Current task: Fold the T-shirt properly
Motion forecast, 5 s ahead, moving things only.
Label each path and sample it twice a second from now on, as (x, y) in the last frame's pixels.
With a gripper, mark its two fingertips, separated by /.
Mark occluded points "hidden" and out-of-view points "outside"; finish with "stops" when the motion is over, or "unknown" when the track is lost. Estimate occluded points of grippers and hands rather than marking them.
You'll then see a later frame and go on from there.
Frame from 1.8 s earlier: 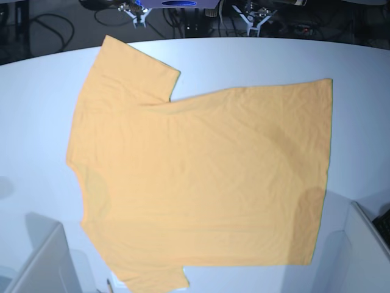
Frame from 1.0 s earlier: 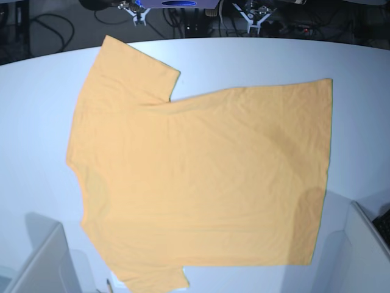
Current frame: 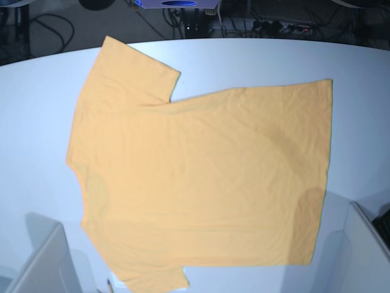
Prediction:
yellow T-shirt: (194, 170) (194, 170) (194, 170) (194, 170) (194, 170) (194, 170) (194, 170) (194, 170) (194, 170) (195, 167) (199, 158)
robot's left gripper: outside (304, 11)/(304, 11) (314, 35)/(313, 35) (325, 51)/(308, 53) (339, 62)/(325, 69) (335, 61)/(322, 70) (342, 67)/(334, 79) (330, 85)/(323, 96) (324, 90)/(320, 97) (315, 90)/(315, 90) (324, 77)/(323, 78)
robot's right gripper: outside (89, 26)/(89, 26) (98, 72)/(93, 68) (72, 93)/(65, 82) (94, 89)/(86, 77) (96, 82)/(95, 80) (96, 81)/(96, 81) (96, 81)/(96, 81) (97, 81)/(97, 81) (96, 76)/(96, 76) (93, 74)/(93, 73)

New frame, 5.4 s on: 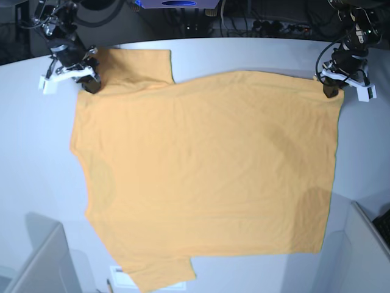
yellow T-shirt: (200, 163) (202, 172) (203, 182) (204, 188) (205, 192) (205, 195) stops
robot's left gripper: (327, 95)/(326, 95) (325, 113)/(325, 113) (324, 129)/(324, 130) (324, 141)/(324, 141) (332, 147)/(331, 147) (331, 158)/(331, 158) (329, 160)/(328, 160) (364, 161)/(346, 177) (357, 114)/(343, 130) (347, 112)/(336, 129) (332, 132)/(324, 145)
robot's right gripper: (91, 94)/(90, 94) (90, 129)/(89, 129) (93, 162)/(93, 162) (95, 178)/(95, 178) (109, 194)/(108, 194) (107, 208)/(107, 207) (112, 206)/(110, 203) (77, 198)/(72, 190) (93, 165)/(87, 148) (87, 157)/(84, 140) (83, 165)/(79, 148)

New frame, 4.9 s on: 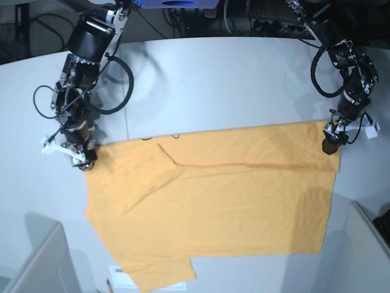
yellow T-shirt: (205, 197) (205, 193) (207, 168) (209, 150) (210, 138) (212, 128) (217, 123) (219, 121) stops
robot's left gripper: (334, 131)/(325, 147) (327, 131)/(326, 132) (339, 100)/(338, 100) (343, 80)/(342, 81) (343, 75)/(342, 76) (342, 71)/(342, 71) (367, 63)/(357, 70) outside/(372, 85) (380, 95)/(380, 95) (379, 90)/(379, 90) (380, 90)/(379, 90)
robot's right gripper: (82, 165)/(79, 147) (82, 150)/(82, 150) (75, 122)/(75, 121) (78, 87)/(78, 86) (77, 76)/(77, 75) (77, 69)/(77, 68) (76, 70)/(74, 60) (69, 81)/(66, 71) (86, 171)/(74, 162) (98, 202)/(88, 192) (119, 201)/(106, 193)

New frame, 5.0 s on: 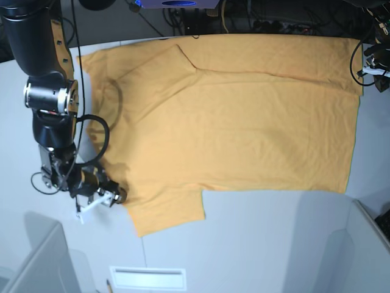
yellow T-shirt: (219, 120) (219, 120) (219, 120) (219, 120) (218, 120) (217, 119) (217, 119) (217, 119) (217, 118) (218, 111) (220, 105)
robot's left gripper: (379, 90)/(379, 90) (379, 90)/(379, 90) (380, 124)/(366, 130) (375, 172)/(357, 183) (357, 178)/(338, 186) (342, 186)/(322, 194) (329, 189)/(328, 189) (327, 191)/(326, 192) (337, 185)/(335, 185) (342, 182)/(341, 182) (349, 169)/(348, 169)
robot's right gripper: (120, 200)/(108, 193) (127, 198)/(118, 194) (123, 193)/(123, 193) (123, 193)/(123, 192) (119, 193)/(119, 193) (118, 191)/(117, 191) (115, 192)/(115, 192) (115, 192)/(115, 192) (118, 192)/(118, 192) (108, 191)/(107, 191) (99, 175)/(99, 175)

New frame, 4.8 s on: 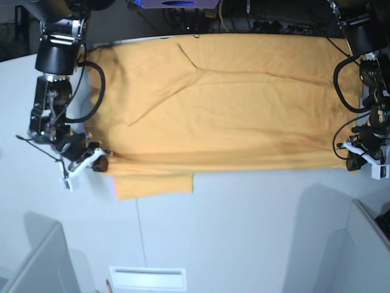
yellow T-shirt: (219, 107) (220, 101) (221, 99) (220, 91) (219, 85) (219, 84) (219, 83) (221, 82) (221, 82) (216, 113) (214, 126)
robot's left gripper: (350, 169)/(349, 170) (348, 152)/(347, 152) (353, 153)/(351, 153) (347, 131)/(346, 130) (343, 115)/(341, 115) (350, 106)/(348, 105) (347, 92)/(345, 91) (357, 92)/(334, 87) (339, 86)/(339, 86) (333, 105)/(333, 105) (328, 135)/(328, 135)
robot's right gripper: (103, 174)/(103, 174) (95, 158)/(95, 158) (93, 156)/(93, 156) (96, 137)/(96, 137) (86, 116)/(86, 116) (91, 100)/(90, 100) (92, 91)/(92, 91) (89, 81)/(79, 79) (105, 97)/(105, 97) (104, 118)/(104, 118) (95, 145)/(95, 145)

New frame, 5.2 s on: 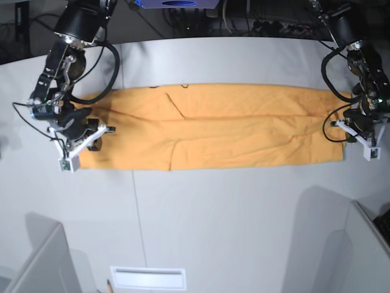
yellow T-shirt: (214, 127) (214, 127) (214, 127) (214, 127) (215, 127) (224, 126) (210, 127) (197, 127) (192, 127) stops
robot's left gripper: (346, 140)/(346, 140) (386, 125)/(376, 126) (355, 128)/(331, 132) (336, 131)/(319, 134) (331, 128)/(330, 128) (345, 132)/(343, 132) (289, 135)/(287, 134) (255, 134)/(252, 133) (226, 133)/(224, 132) (223, 127)/(221, 126) (223, 132)/(220, 131)
robot's right gripper: (97, 153)/(97, 153) (108, 145)/(107, 145) (111, 138)/(110, 138) (114, 133)/(114, 133) (115, 130)/(115, 130) stops

